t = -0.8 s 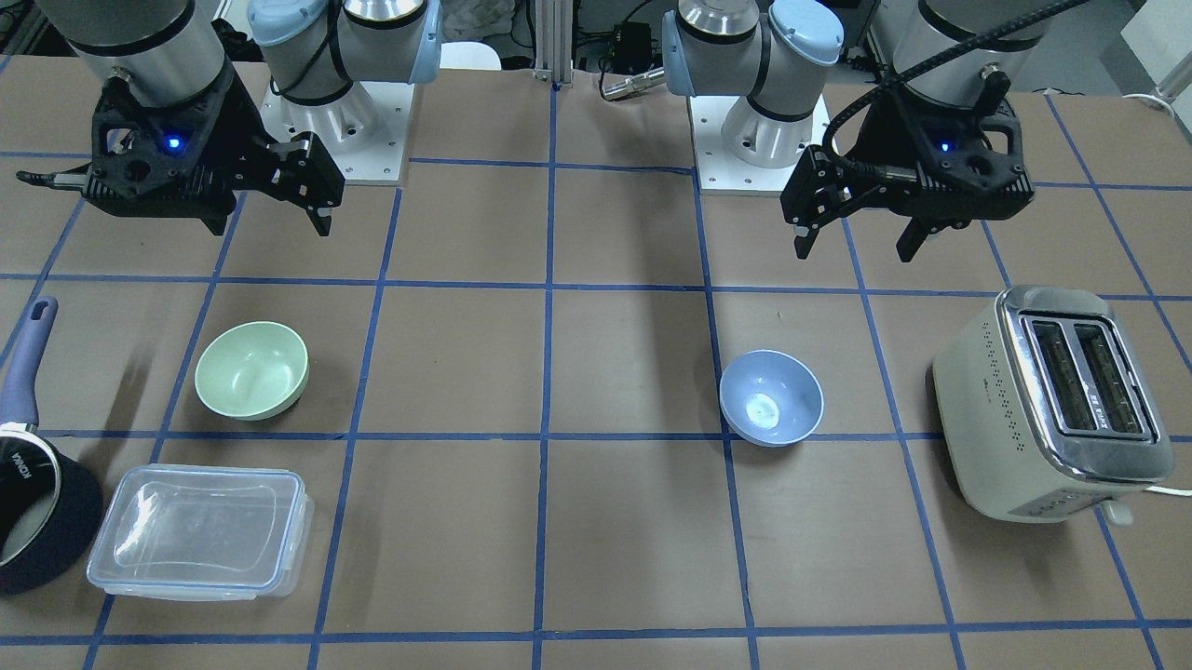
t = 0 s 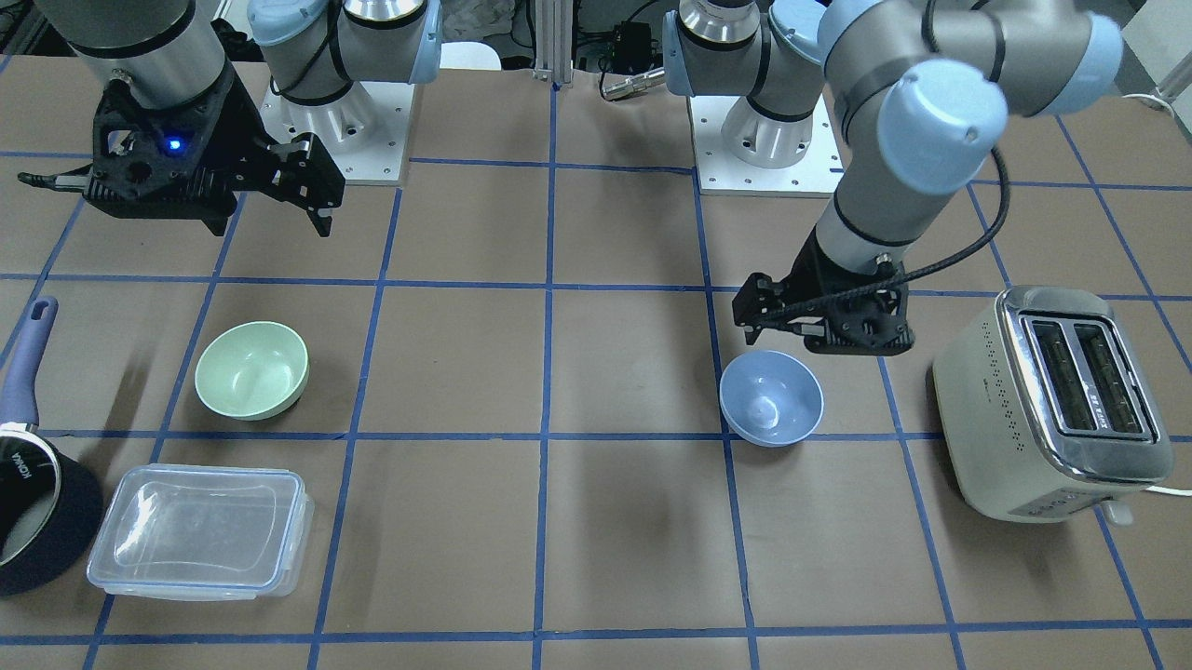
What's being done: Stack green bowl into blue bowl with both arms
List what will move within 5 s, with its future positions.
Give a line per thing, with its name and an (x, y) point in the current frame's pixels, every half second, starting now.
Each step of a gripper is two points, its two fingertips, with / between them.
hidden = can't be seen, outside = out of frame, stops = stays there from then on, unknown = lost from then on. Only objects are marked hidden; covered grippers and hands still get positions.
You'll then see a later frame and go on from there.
green bowl: (251, 370) (251, 370) (251, 370) (251, 370) (251, 370) (251, 370) (253, 368) (252, 360) (254, 354) (393, 372) (531, 389)
blue bowl: (771, 398) (771, 398) (771, 398) (733, 406) (653, 420) (590, 417) (548, 417) (541, 421) stops
robot's left gripper: (827, 340)/(751, 339) (775, 387)/(710, 387) (738, 403)/(696, 404) (715, 410)/(711, 411) (591, 428)/(587, 428) (502, 426)/(498, 426) (502, 424)/(498, 424) (536, 430)/(487, 431) (683, 417)/(600, 412) (844, 317)/(752, 307) (886, 261)/(791, 252)
robot's right gripper: (325, 230)/(229, 230) (301, 243)/(206, 240) (185, 294)/(97, 290) (206, 353)/(133, 348) (243, 364)/(177, 360) (254, 371)/(193, 367) (243, 365)/(225, 364) (218, 364)/(212, 364) (198, 357)/(194, 357) (336, 387)/(331, 388) (492, 394)/(488, 394)

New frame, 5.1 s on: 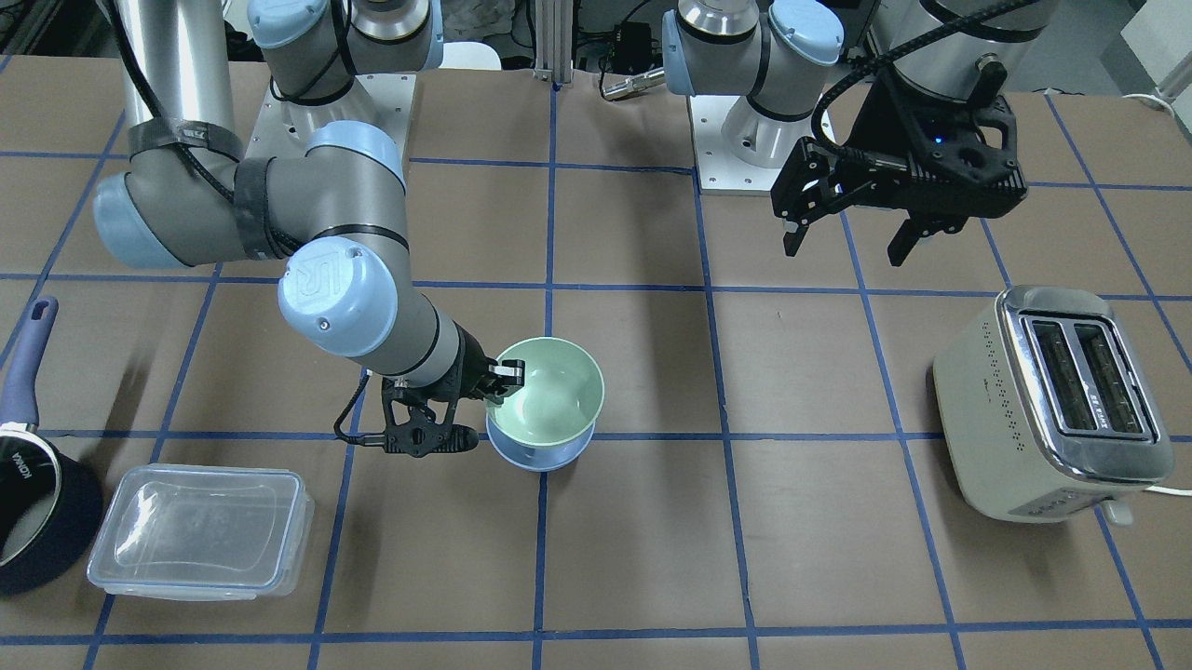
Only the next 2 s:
robot's right gripper: (496, 394)/(492, 394) (505, 391)/(501, 391) (512, 396)/(480, 397) (461, 380)/(385, 377) (375, 276)/(289, 270)

